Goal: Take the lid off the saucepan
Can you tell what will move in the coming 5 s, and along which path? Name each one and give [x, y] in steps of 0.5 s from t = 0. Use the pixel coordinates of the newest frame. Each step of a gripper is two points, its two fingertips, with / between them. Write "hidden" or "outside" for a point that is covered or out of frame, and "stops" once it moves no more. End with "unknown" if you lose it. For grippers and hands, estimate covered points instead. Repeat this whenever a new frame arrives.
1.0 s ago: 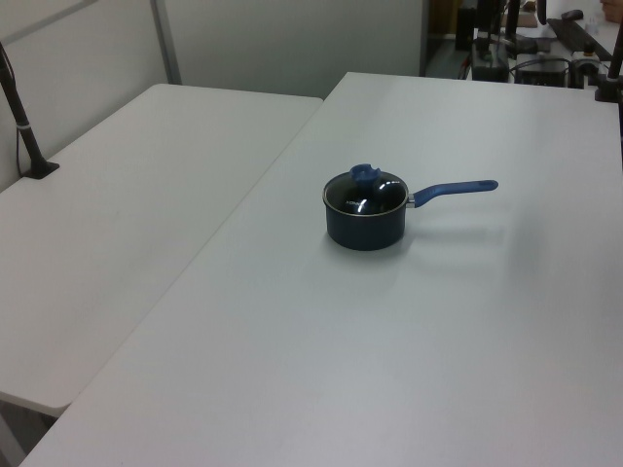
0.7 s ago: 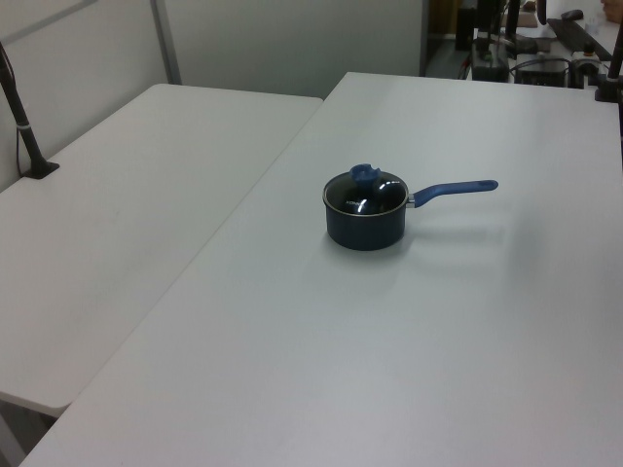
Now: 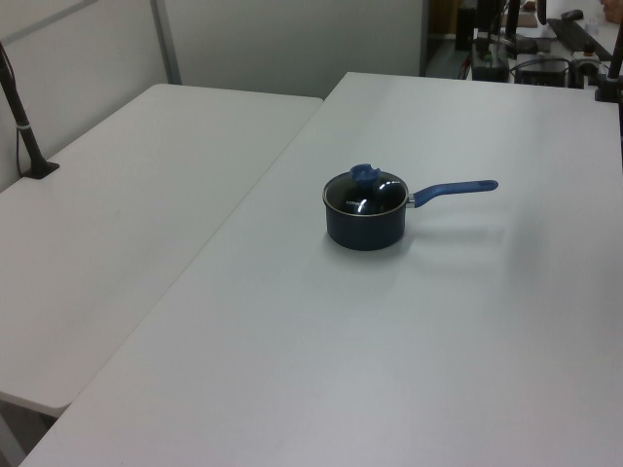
glass lid with blue knob: [365, 191] [365, 191] [365, 191] [365, 191] [363, 192] [361, 187] [375, 164] [432, 142] [516, 145] [529, 158] [511, 185]
gripper: [493, 34]/[483, 51] [463, 57]/[447, 73] [406, 110]/[380, 123] [387, 156]/[357, 169] [378, 172]/[345, 184] [367, 183]/[347, 190] [375, 151]/[358, 159] [430, 132]/[421, 144] [515, 133]/[515, 146] [528, 143]/[530, 155] [507, 179]/[509, 192]

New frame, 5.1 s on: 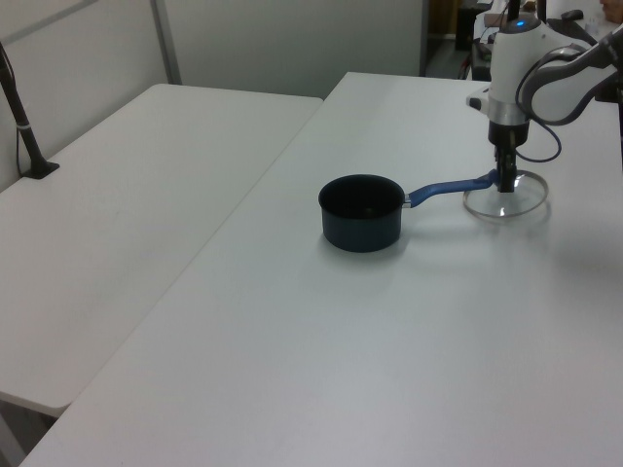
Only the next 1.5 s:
glass lid with blue knob: [505, 193] [491, 204] stops
dark saucepan with blue handle: [374, 210] [366, 211] [357, 211] [357, 211]
gripper: [501, 183]/[503, 196] [486, 185]/[486, 204] [486, 132]/[482, 156] [512, 46]/[504, 67]

